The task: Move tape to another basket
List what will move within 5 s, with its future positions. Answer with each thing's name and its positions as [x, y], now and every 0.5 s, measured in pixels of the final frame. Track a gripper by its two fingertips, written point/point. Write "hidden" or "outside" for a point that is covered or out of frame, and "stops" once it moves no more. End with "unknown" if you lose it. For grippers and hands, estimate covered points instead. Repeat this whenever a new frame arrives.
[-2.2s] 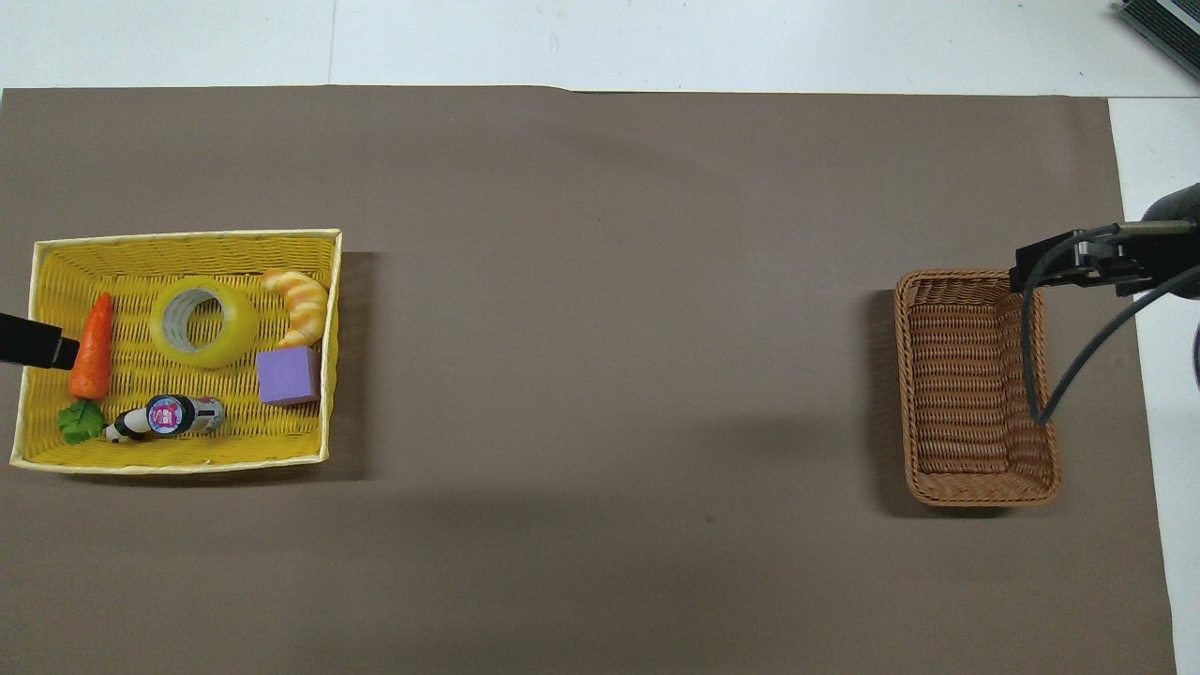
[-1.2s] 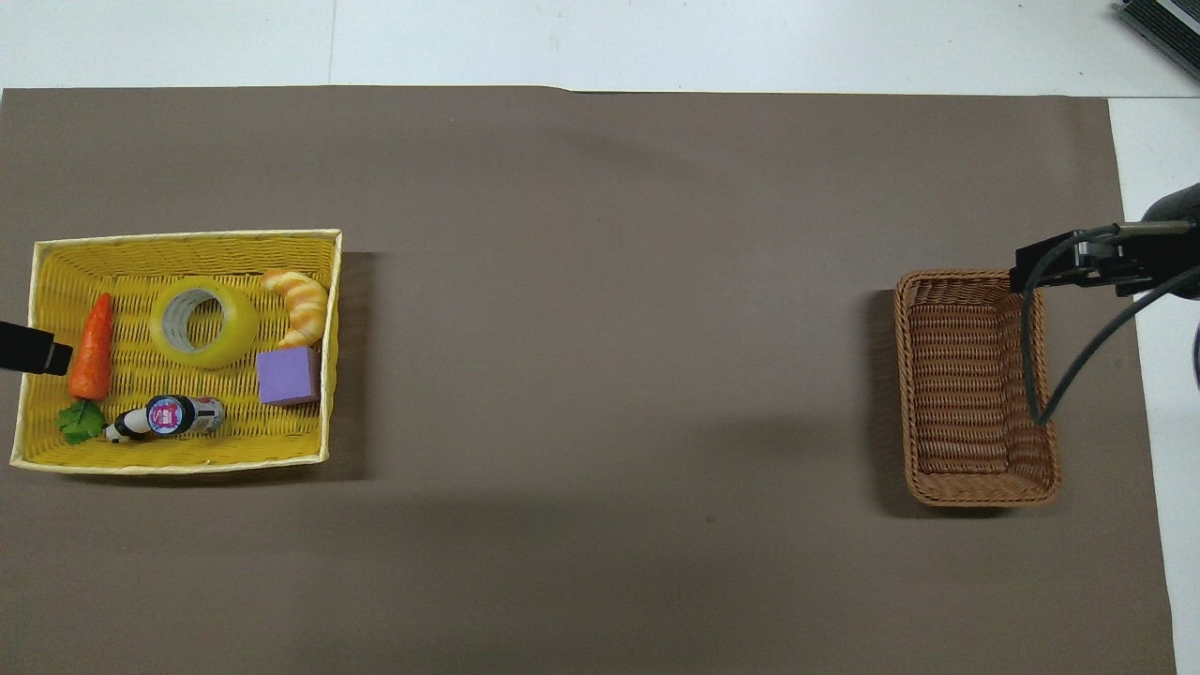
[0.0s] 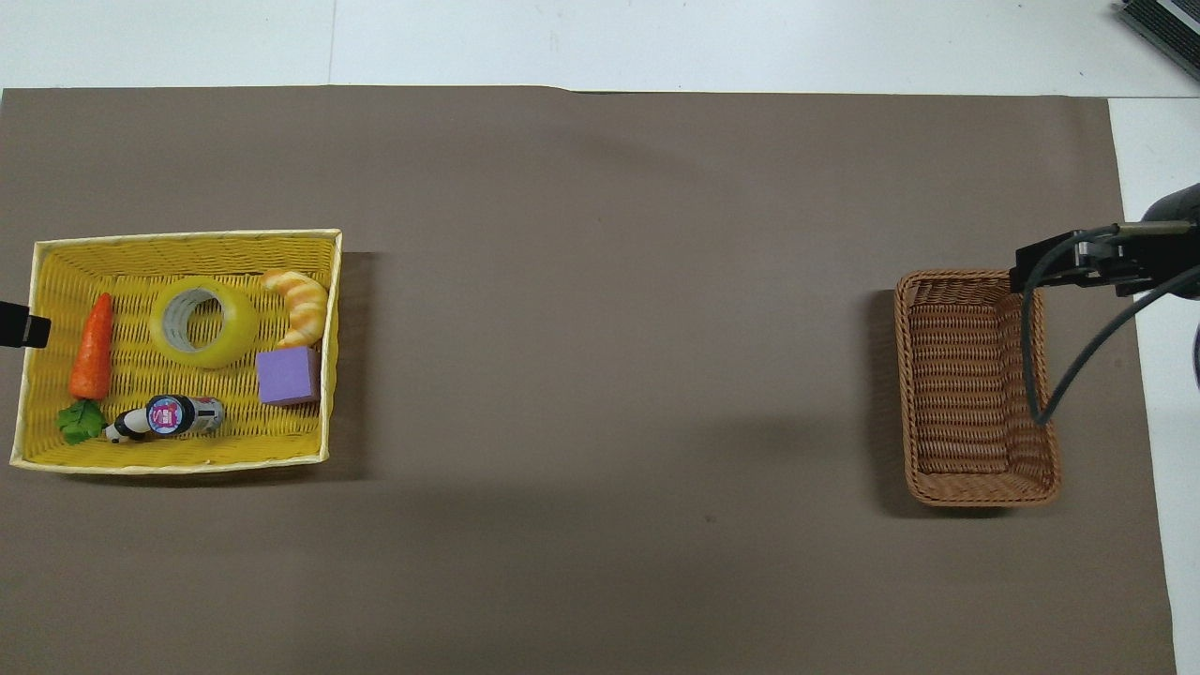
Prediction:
robot's left gripper: [35, 330]/outside [26, 319]/outside [16, 307]/outside [34, 302]/outside [11, 305]/outside [13, 310]/outside [93, 299]/[1, 300] [149, 291]/[70, 289] [193, 303]/[123, 303] [189, 314]/[155, 314] [160, 293]/[143, 293]
robot's right gripper: [1118, 283]/[1019, 279] [1118, 283]/[1019, 279] [1117, 284]/[1017, 281] [1139, 305]/[1034, 302] [1142, 302]/[1036, 300] [1140, 304]/[1034, 302] [1133, 304]/[1027, 303] [1124, 304]/[1018, 304] [1163, 306]/[1057, 300] [1144, 314]/[1039, 311] [1027, 324]/[935, 316]

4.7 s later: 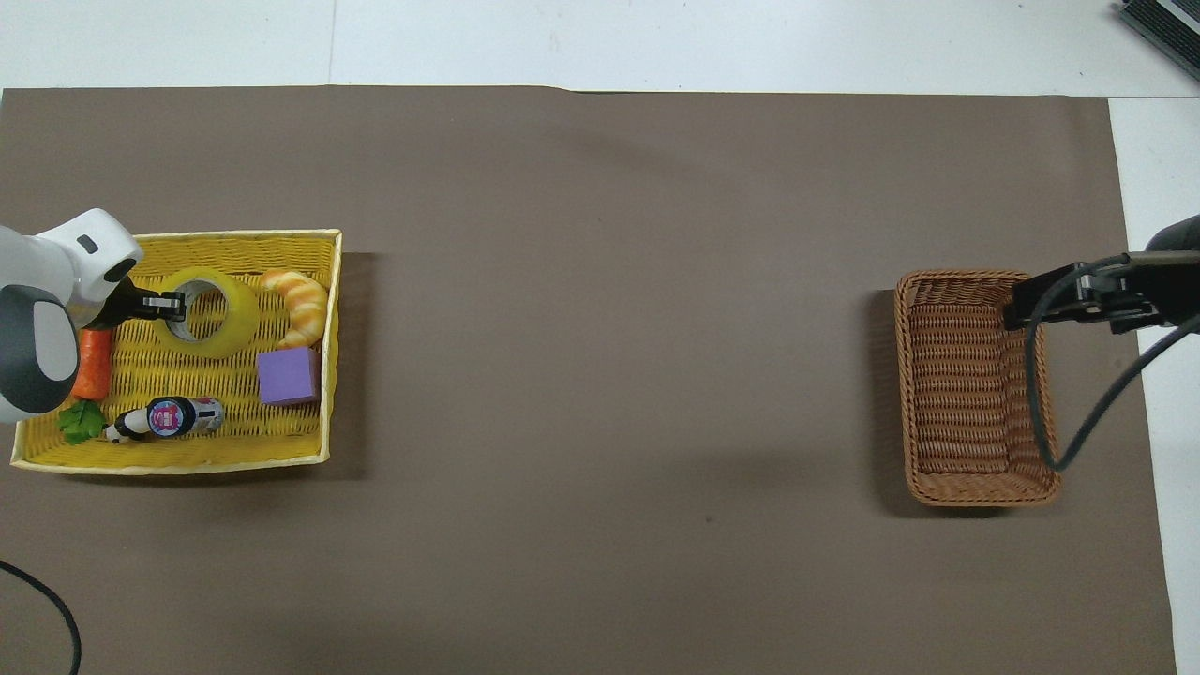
yellow tape roll: [206, 313] [203, 304] [365, 322] [482, 337] [530, 343] [537, 343] [538, 344] [539, 345] [561, 333] [600, 314] [684, 287]
robot's left gripper: [178, 311]/[161, 311] [170, 299]/[152, 298] [339, 320]/[323, 320] [477, 342]/[462, 345] [507, 346]/[492, 349] [511, 347]/[496, 349] [511, 346]/[496, 349] [517, 333]/[475, 341] [493, 306]/[427, 318] [350, 269]/[271, 272] [128, 241]/[24, 229]
robot's right gripper: [1111, 320]/[1011, 317] [959, 322]/[874, 311] [774, 327]/[711, 303] [621, 325]/[566, 294] [579, 329]/[534, 301] [556, 328]/[528, 314] [555, 328]/[528, 314] [556, 332]/[529, 318] [562, 327]/[535, 313] [618, 292]/[588, 279] [709, 264]/[675, 256]

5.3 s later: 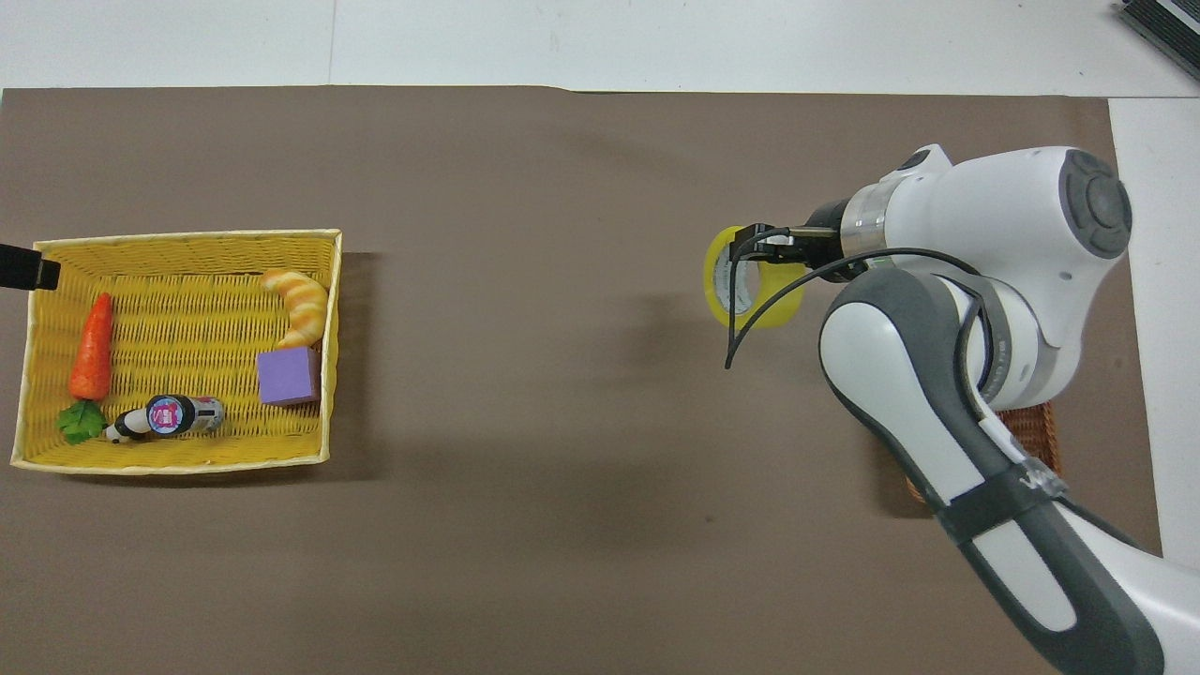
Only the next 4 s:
yellow tape roll: [754, 277] [904, 290] [1011, 317] [997, 356] [965, 392] stops
robot's left gripper: [45, 274]/outside [12, 332]/outside [8, 348]/outside [7, 352]/outside [9, 359]/outside stops
robot's right gripper: [775, 256]/[737, 251] [930, 259]/[883, 263] [1035, 290]/[982, 291] [1007, 337]/[962, 336] [982, 376]/[943, 374] [1045, 363]/[969, 358] [1124, 327]/[1033, 318] [1180, 321]/[1073, 312] [1173, 316]/[1065, 310]

